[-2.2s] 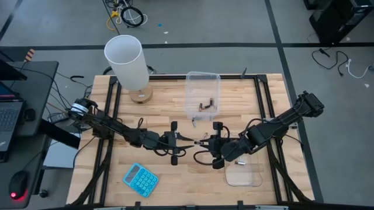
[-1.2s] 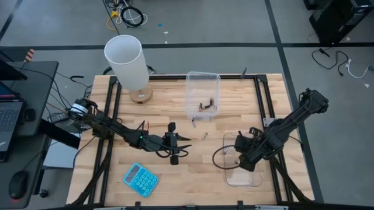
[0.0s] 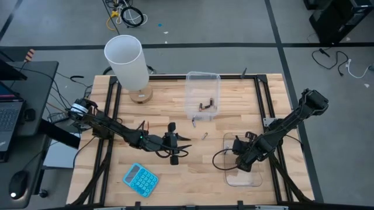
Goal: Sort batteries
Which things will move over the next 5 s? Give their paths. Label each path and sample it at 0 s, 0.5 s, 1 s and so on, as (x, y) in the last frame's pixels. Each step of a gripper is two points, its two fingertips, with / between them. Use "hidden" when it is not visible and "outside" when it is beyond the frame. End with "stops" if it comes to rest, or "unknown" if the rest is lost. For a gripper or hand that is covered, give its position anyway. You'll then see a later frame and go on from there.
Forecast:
robot's left gripper: (191, 140)/(191, 145) (191, 140)/(191, 145) (191, 140)/(191, 145) (178, 148)/(178, 152) (151, 141)/(154, 144) (142, 136)/(146, 138) (142, 136)/(146, 138) (142, 136)/(146, 138) (140, 140)/(144, 141) (142, 142)/(142, 142) (145, 140)/(145, 140)
robot's right gripper: (240, 154)/(241, 152) (241, 154)/(241, 152) (239, 155)/(240, 153) (231, 153)/(231, 151) (229, 152)/(230, 149) stops

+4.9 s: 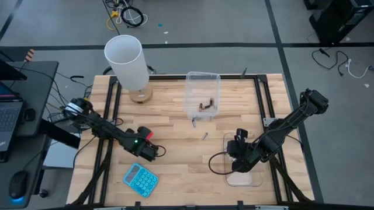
silver battery: hidden hidden (172, 159) hidden (205, 180) (213, 188) hidden hidden hidden hidden hidden
robot's left gripper: (144, 141)/(145, 141) (154, 142)/(154, 142) (170, 163)/(170, 163) (174, 162)/(174, 163) (179, 168)/(179, 168) (182, 171)/(182, 172) (193, 173)/(193, 174) stops
robot's right gripper: (228, 151)/(228, 149) (227, 149)/(227, 147) (214, 157)/(214, 155) (202, 169)/(202, 169) (205, 178)/(205, 178) (204, 175)/(204, 175) (213, 183)/(213, 183) (224, 200)/(224, 200) (233, 206)/(233, 206) (229, 194)/(229, 194) (233, 201)/(233, 201)

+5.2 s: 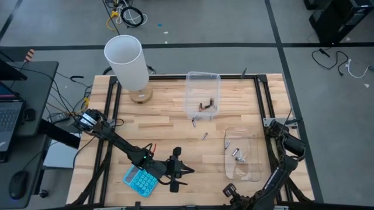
silver battery: hidden (228, 190) hidden hidden hidden hidden hidden (202, 176) (195, 172) (189, 170) (186, 168)
robot's left gripper: (194, 171)/(194, 172) (194, 172)/(194, 172) (194, 172)/(194, 172) (194, 172)/(194, 172) (194, 174)/(194, 175) (195, 169)/(195, 170) (195, 168)/(195, 169) (193, 174)/(193, 175) (191, 169)/(193, 174) (188, 170)/(190, 177) (187, 166)/(189, 172)
robot's right gripper: (232, 203)/(232, 203) (237, 194)/(237, 194) (231, 192)/(231, 192) (222, 189)/(222, 189) (221, 193)/(221, 193) (216, 189)/(216, 189) (213, 182)/(213, 182) (209, 184)/(209, 184) (210, 186)/(210, 186) (224, 180)/(224, 180) (226, 181)/(226, 181)

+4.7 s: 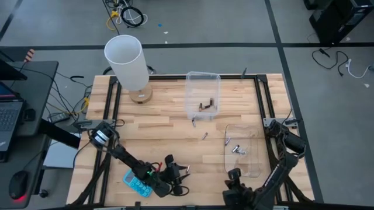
silver battery: (188, 169) (185, 167) (185, 167) (187, 167) (191, 168) (201, 164) (208, 158) stops
robot's left gripper: (188, 167)/(190, 174) (185, 166)/(187, 172) (183, 166)/(184, 169) (185, 168)/(186, 169) (191, 169)/(191, 170) (197, 161)/(197, 162) (207, 156)/(207, 157) (207, 157)/(207, 157) (207, 157)/(207, 158) (207, 157)/(207, 158) (207, 153)/(207, 156)
robot's right gripper: (226, 181)/(226, 181) (226, 181)/(226, 181) (225, 180)/(225, 180) (222, 178)/(222, 178) (217, 174)/(217, 174) (213, 171)/(213, 171) (212, 166)/(212, 165) (214, 166)/(214, 161) (212, 164)/(212, 157) (210, 161)/(210, 157) (210, 159)/(210, 158)

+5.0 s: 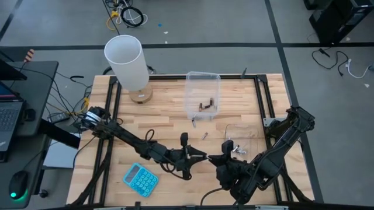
silver battery: (209, 158) (214, 155) (232, 149) hidden hidden hidden hidden hidden hidden hidden hidden
robot's left gripper: (207, 153)/(207, 156) (203, 146)/(204, 150) (197, 140)/(199, 144) (192, 134)/(194, 138) (180, 124)/(183, 127) (180, 124)/(183, 127) (185, 128)/(188, 131) (187, 130)/(190, 133) (188, 130)/(190, 134) (192, 135)/(194, 139) (192, 136)/(195, 140)
robot's right gripper: (210, 159)/(210, 158) (216, 156)/(216, 155) (234, 151)/(234, 150) (241, 137)/(241, 136) (244, 144)/(244, 144) (246, 145)/(247, 144) (244, 146)/(245, 144) stops

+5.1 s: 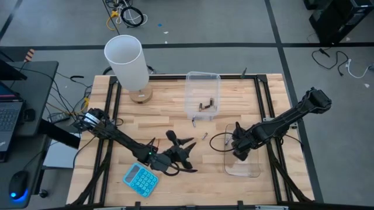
robot's left gripper: (194, 137)/(196, 141) (201, 147)/(202, 152) (203, 138)/(204, 142) (202, 135)/(204, 139) stops
robot's right gripper: (242, 147)/(246, 143) (230, 148)/(232, 142) stops

